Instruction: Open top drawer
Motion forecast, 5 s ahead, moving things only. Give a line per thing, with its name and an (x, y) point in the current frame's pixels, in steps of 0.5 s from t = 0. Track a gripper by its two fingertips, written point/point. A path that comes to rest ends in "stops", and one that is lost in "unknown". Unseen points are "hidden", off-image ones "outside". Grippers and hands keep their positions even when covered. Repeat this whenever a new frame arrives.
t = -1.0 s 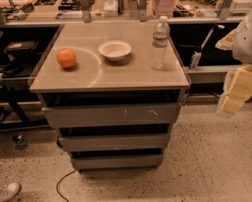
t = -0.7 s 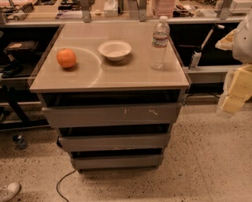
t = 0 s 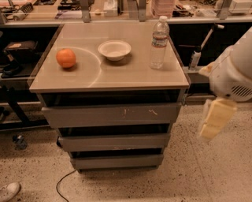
yellow-padded robot gripper: (199, 72)/(204, 139) (174, 90)/(176, 151) (159, 96)/(161, 152) (149, 99)/(152, 153) (144, 103)/(147, 155) (140, 103)/(139, 151) (137, 103)/(135, 147) (136, 103)/(134, 143) (135, 104)/(133, 141) (136, 109)/(135, 147) (137, 114)/(137, 154)

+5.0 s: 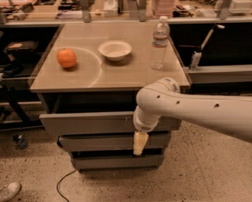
grey wooden drawer: (112, 115) (111, 120) (112, 125) (111, 126) (112, 127) (111, 128) (111, 130) (111, 131) (112, 133) (111, 134) (111, 136)
yellow-padded robot gripper: (137, 114)/(137, 154) (139, 119)/(141, 164) (142, 125)/(144, 171) (141, 129)/(145, 176) (142, 132)/(146, 179) (143, 133)/(147, 181) (148, 138)/(152, 190) (148, 141)/(152, 192) (150, 144)/(154, 196) (154, 148)/(158, 200) (157, 152)/(161, 200)

